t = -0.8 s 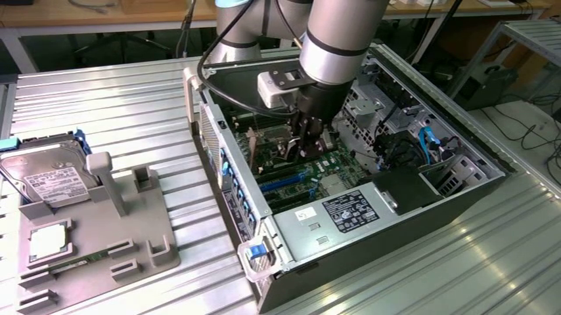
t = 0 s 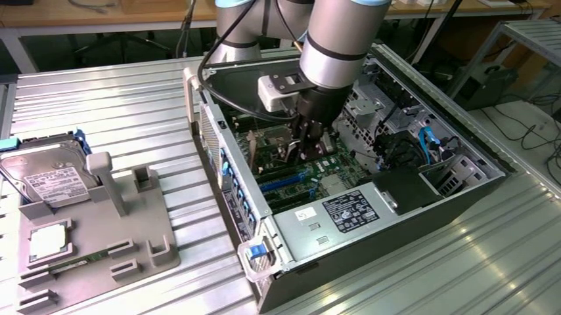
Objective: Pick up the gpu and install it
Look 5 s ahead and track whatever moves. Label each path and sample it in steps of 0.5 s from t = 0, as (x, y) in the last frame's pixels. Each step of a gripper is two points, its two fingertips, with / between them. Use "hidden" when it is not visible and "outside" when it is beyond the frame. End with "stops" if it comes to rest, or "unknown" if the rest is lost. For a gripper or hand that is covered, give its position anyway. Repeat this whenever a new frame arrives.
green graphics card: (279, 146) (277, 148) (275, 151) (274, 153) (273, 156) (272, 158) (271, 159) (270, 160) (269, 162) (268, 165) (268, 168)
gripper: (295, 153)/(300, 161) (294, 155)/(299, 163) (292, 158)/(297, 166) (292, 160)/(297, 168) (291, 162)/(296, 170) (290, 164)/(294, 172) (289, 165)/(293, 173) (289, 166)/(293, 174) (287, 166)/(291, 174) (286, 170)/(290, 178) (286, 171)/(290, 179)

